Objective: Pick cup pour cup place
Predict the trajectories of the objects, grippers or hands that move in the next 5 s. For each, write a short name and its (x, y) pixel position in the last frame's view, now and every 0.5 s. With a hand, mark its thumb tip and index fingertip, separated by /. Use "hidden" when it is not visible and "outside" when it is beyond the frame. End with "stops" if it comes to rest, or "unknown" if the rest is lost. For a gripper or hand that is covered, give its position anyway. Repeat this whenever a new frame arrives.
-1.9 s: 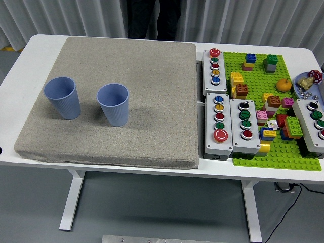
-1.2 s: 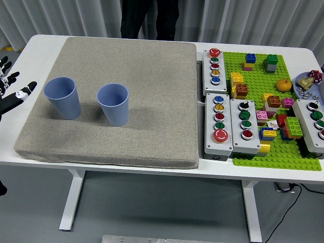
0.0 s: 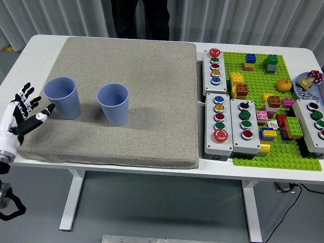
white robot hand: (53, 105)/(29, 84) (60, 109)/(37, 87) (64, 107)/(41, 86) (67, 106)/(45, 84) (69, 104)/(49, 84) (72, 103)/(51, 83) (75, 100)/(54, 79) (77, 100)/(56, 80) (76, 102)/(57, 82) (77, 101)/(57, 80) (79, 101)/(59, 78)

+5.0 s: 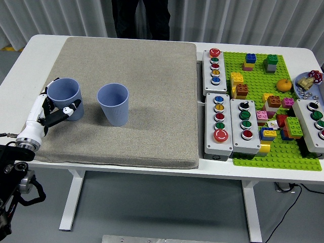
blue plastic cup: (66, 98) (65, 102) (64, 100) (60, 86) (71, 77) (82, 73) (87, 73) (90, 75) (92, 75) (91, 74) (90, 71)
white robot hand: (79, 101)/(59, 78) (76, 99)/(59, 82) (75, 98)/(56, 81) (75, 89)/(56, 64) (86, 88)/(72, 54) (95, 89)/(90, 51) (97, 90)/(99, 52) (98, 92)/(104, 55) (100, 93)/(106, 56) (99, 92)/(104, 54) (97, 89)/(103, 51)

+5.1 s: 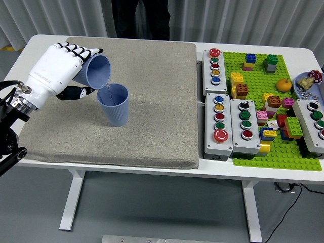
blue plastic cup: (90, 70) (91, 69) (92, 70) (92, 71) (92, 70) (95, 72) (79, 60) (64, 69) (52, 78) (58, 93) (61, 93)
white robot hand: (97, 89)/(102, 51) (99, 87)/(104, 49) (99, 89)/(104, 50) (99, 90)/(105, 51) (99, 88)/(104, 49) (101, 90)/(107, 51) (94, 75)/(85, 36) (78, 69)/(57, 48) (64, 76)/(38, 61) (72, 90)/(48, 75) (76, 92)/(52, 74)
human hand on the left: outside outside outside outside outside outside outside outside (168, 0)/(170, 2) (171, 1)/(170, 6) (179, 6)/(178, 11)
human hand on the right: outside outside outside outside outside outside outside outside outside (151, 2)/(148, 7) (159, 5)/(156, 10)

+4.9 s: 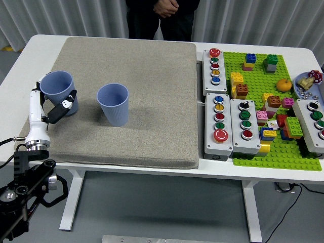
blue plastic cup: (60, 93) (63, 96) (65, 98) stops
white robot hand: (75, 91)/(51, 73) (78, 95)/(55, 76) (81, 98)/(58, 78) (84, 100)/(57, 77) (83, 100)/(53, 77) (79, 101)/(48, 77) (70, 105)/(38, 81) (50, 101)/(22, 84) (25, 86)/(5, 81) (22, 77)/(4, 72) (4, 63)/(0, 61)
human hand on the left: (178, 6)/(177, 10) (184, 9)/(182, 13) (185, 11)/(183, 15) (175, 11)/(174, 15) (168, 9)/(167, 13) (172, 2)/(172, 5) (170, 0)/(170, 2) (160, 1)/(160, 3) (147, 5)/(145, 9) (139, 14)/(137, 17) (138, 24)/(136, 28)
human hand on the right: (158, 5)/(154, 10) (163, 7)/(159, 12) (163, 10)/(159, 15) (153, 14)/(149, 19) (147, 11)/(143, 16) (154, 3)/(150, 5) (152, 0)/(150, 2) (143, 1)/(140, 4) (127, 4)/(125, 8) (121, 11)/(119, 15) (122, 18)/(121, 23)

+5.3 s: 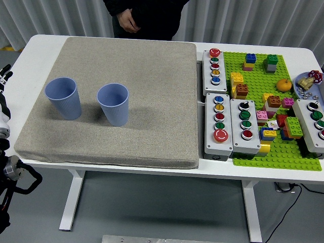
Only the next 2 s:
human hand on the left: (138, 28)/(136, 31) (134, 31)/(133, 35) (130, 33)/(129, 37) (127, 33)/(125, 36) (128, 30)/(126, 34)
human hand on the right: (124, 22)/(123, 27) (119, 26)/(118, 31) (116, 28)/(114, 33) outside outside

